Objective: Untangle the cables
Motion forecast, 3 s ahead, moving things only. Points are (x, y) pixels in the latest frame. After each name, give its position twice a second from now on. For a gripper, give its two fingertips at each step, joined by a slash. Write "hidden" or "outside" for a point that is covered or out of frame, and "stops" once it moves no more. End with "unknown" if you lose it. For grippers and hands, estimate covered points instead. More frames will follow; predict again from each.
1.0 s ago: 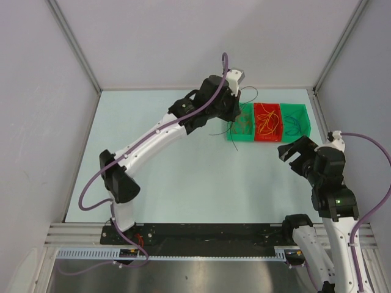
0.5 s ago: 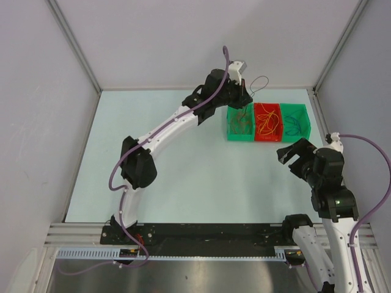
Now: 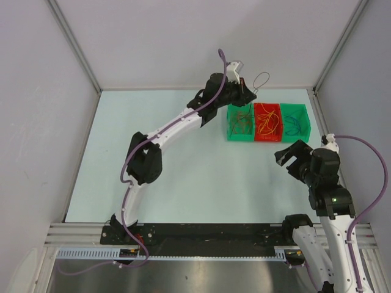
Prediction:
thin dark cable: (253, 100) (242, 115) (243, 120) stops
robot's left gripper: (255, 96)/(255, 96) (246, 105)/(247, 105) (236, 121)/(240, 121) (233, 119)/(241, 118) (212, 113)/(221, 111) (175, 117)/(190, 111) (153, 127)/(170, 120)
robot's right gripper: (277, 153)/(292, 165) (274, 154)/(290, 165) (273, 155)/(288, 166) (272, 156)/(287, 166) (272, 157)/(287, 167) (272, 157)/(288, 168) (269, 158)/(284, 169)

